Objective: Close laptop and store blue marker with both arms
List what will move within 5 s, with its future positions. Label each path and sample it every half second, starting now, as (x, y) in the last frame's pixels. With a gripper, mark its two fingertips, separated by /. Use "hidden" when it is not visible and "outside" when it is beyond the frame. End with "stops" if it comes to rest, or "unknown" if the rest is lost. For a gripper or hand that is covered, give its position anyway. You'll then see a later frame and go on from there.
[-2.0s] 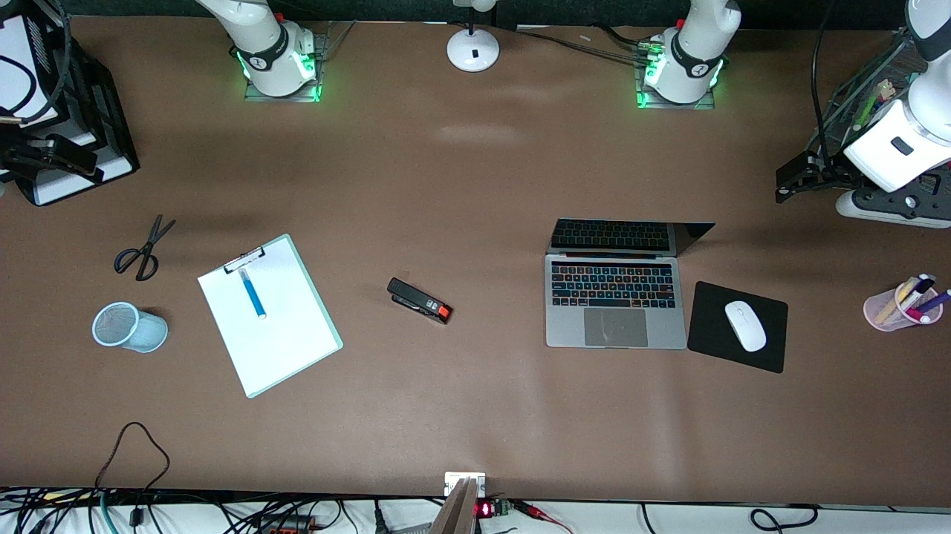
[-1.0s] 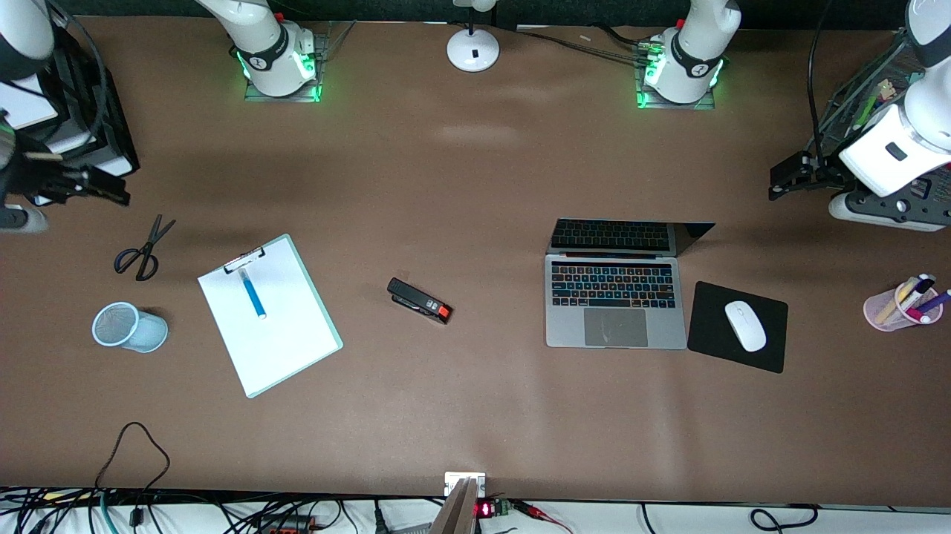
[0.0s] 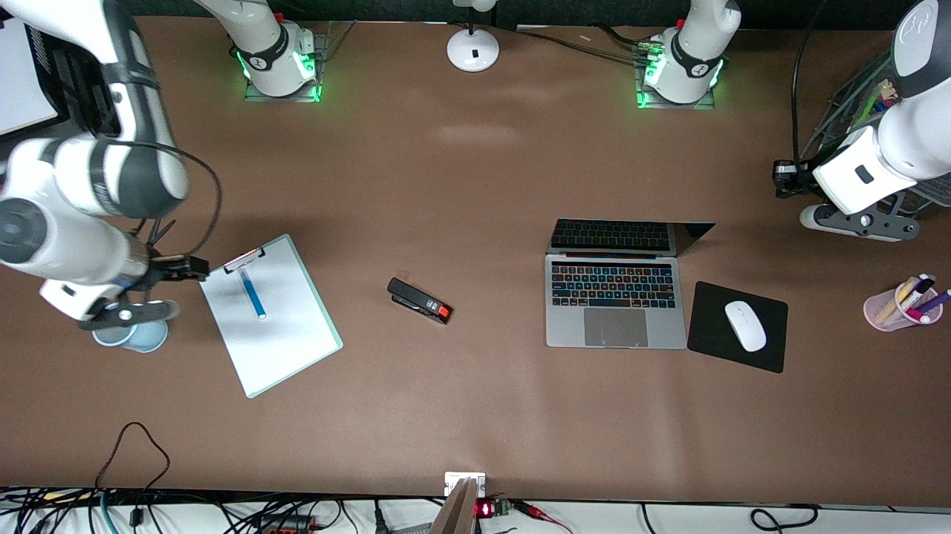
blue marker: (253, 294) (253, 294) (253, 294) (253, 294) (253, 294) (253, 294) (252, 294) (246, 298) (240, 303) (233, 307) (211, 314)
robot's left gripper: (775, 193)/(778, 194) (738, 175)/(740, 175) (676, 191)/(678, 191) (646, 212)/(647, 212) (633, 229)/(634, 230) (626, 261)/(627, 261) (628, 296)/(629, 296) (622, 317)/(623, 317) (614, 326)/(615, 326) stops
robot's right gripper: (149, 284)/(199, 277) (183, 300)/(230, 289) (229, 310)/(267, 296) (233, 322)/(269, 306) (239, 323)/(267, 309) (247, 317)/(266, 307) (250, 315)/(264, 308) (252, 315)/(262, 310) (254, 315)/(260, 312) (237, 331)/(245, 326) (216, 331)/(223, 325)

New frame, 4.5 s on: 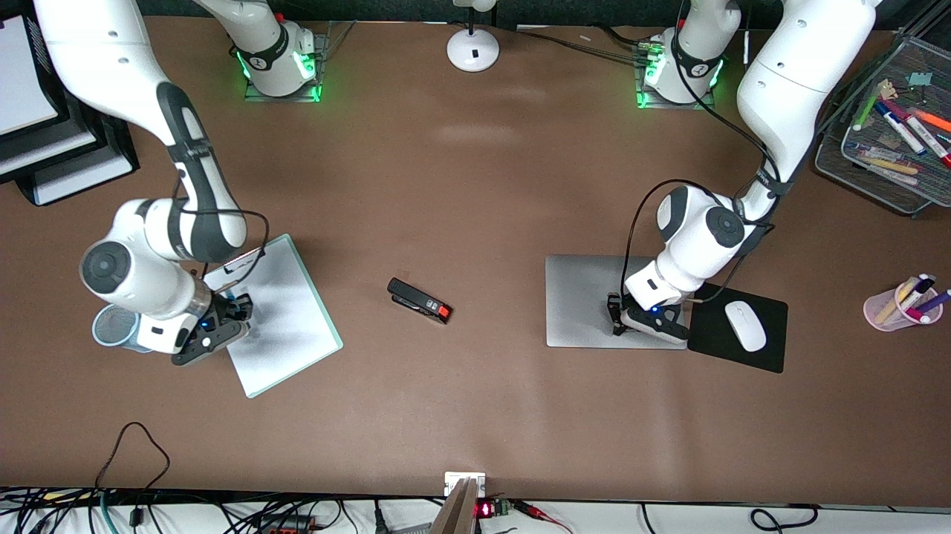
blue marker: (233, 307) (211, 314) (189, 320) (158, 320) (137, 313) (118, 308) (103, 306) (95, 308) (94, 312) (97, 314) (104, 317)
robot's left gripper: (612, 331)/(612, 331) (610, 331)/(611, 331) (613, 333)/(613, 333) (634, 330)/(635, 330) (653, 300)/(673, 309) (663, 271)/(706, 291) (720, 232)/(773, 248) (757, 212)/(816, 224) (773, 189)/(833, 197) stops
robot's right gripper: (238, 331)/(245, 326) (216, 331)/(223, 325) (200, 333)/(206, 326) (172, 333)/(177, 325) (155, 325)/(159, 316) (131, 312)/(134, 302) (116, 313)/(120, 304) (113, 315)/(117, 307) (109, 322)/(114, 313) (114, 323)/(118, 314) (120, 323)/(124, 315)

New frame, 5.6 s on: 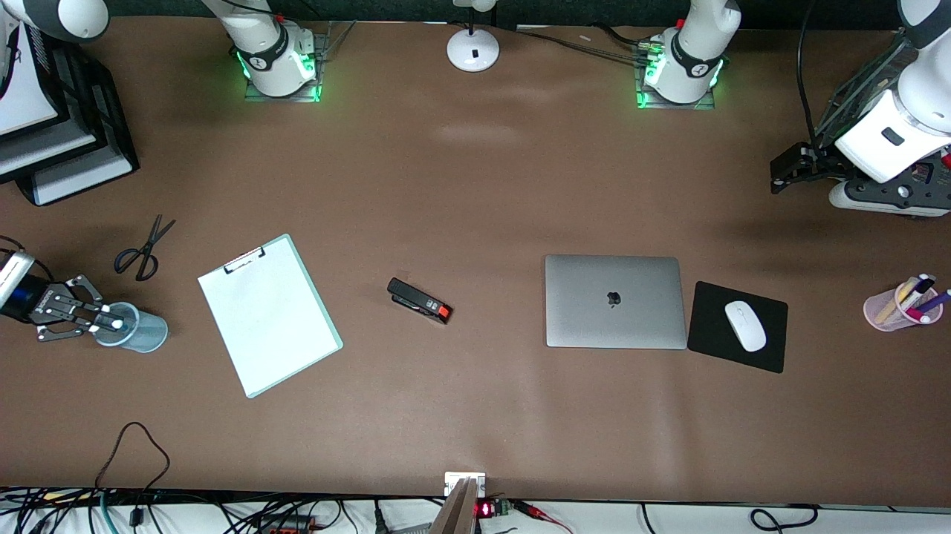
blue marker: (107, 322) (111, 324) (116, 324) (127, 328) stops
robot's right gripper: (121, 329)/(125, 322) (122, 333)/(126, 325) (130, 330)/(134, 322) (105, 336)/(121, 302) (59, 322)/(78, 274) (58, 314)/(79, 261) (101, 314)/(127, 264) (84, 296)/(133, 265) (107, 260)/(158, 255) (78, 236)/(133, 237) (81, 230)/(135, 232)

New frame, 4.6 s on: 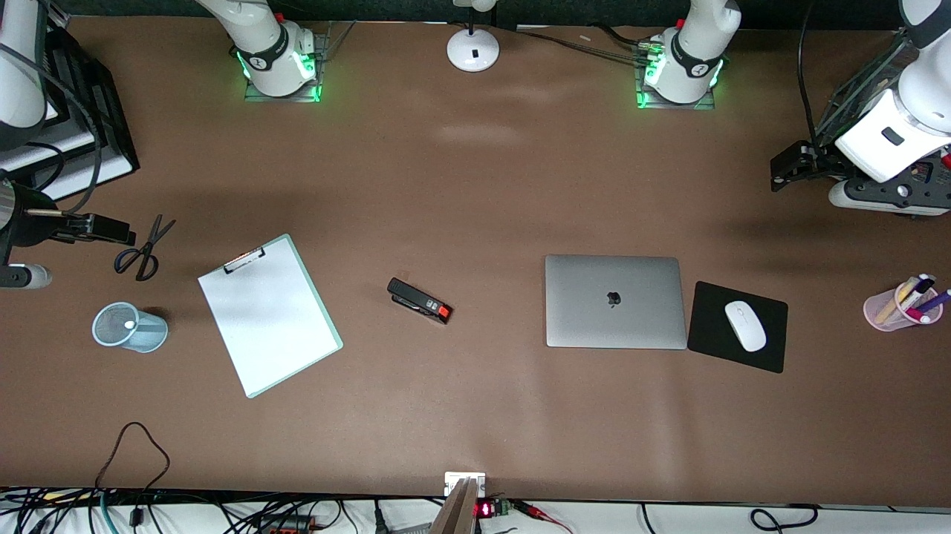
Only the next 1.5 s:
robot's right gripper: (76, 238)/(131, 240) (83, 226)/(137, 228) (89, 196)/(141, 197) (68, 197)/(123, 198)

